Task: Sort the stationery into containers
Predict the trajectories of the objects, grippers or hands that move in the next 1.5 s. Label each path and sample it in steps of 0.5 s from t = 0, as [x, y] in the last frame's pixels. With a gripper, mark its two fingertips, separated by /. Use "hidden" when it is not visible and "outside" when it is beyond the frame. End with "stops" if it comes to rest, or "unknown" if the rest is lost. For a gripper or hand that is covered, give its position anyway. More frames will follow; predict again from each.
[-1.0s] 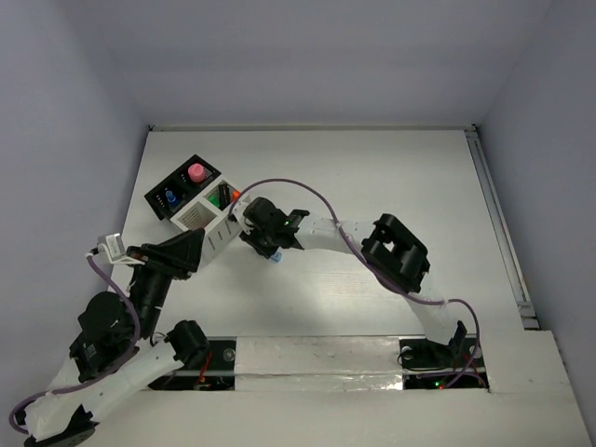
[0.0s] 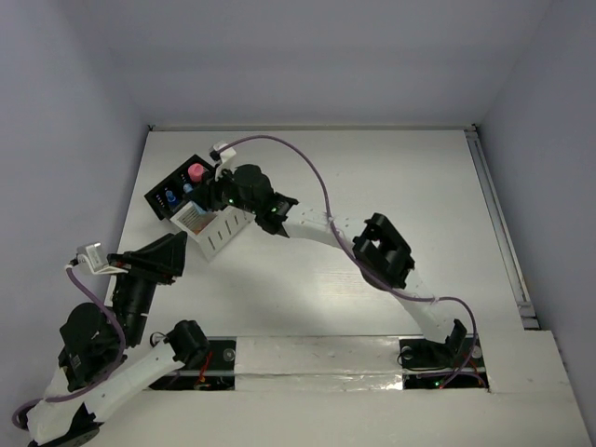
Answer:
small light blue stationery item: [195, 199] [199, 215] [203, 223] [203, 223]
robot's left gripper: [173, 232]/[185, 231] [172, 233]/[186, 231] [169, 233]/[189, 229] [192, 226]/[222, 225]
robot's right gripper: [187, 193]/[192, 189] [182, 204]/[193, 195] [221, 191]/[221, 191] [406, 197]/[418, 195]

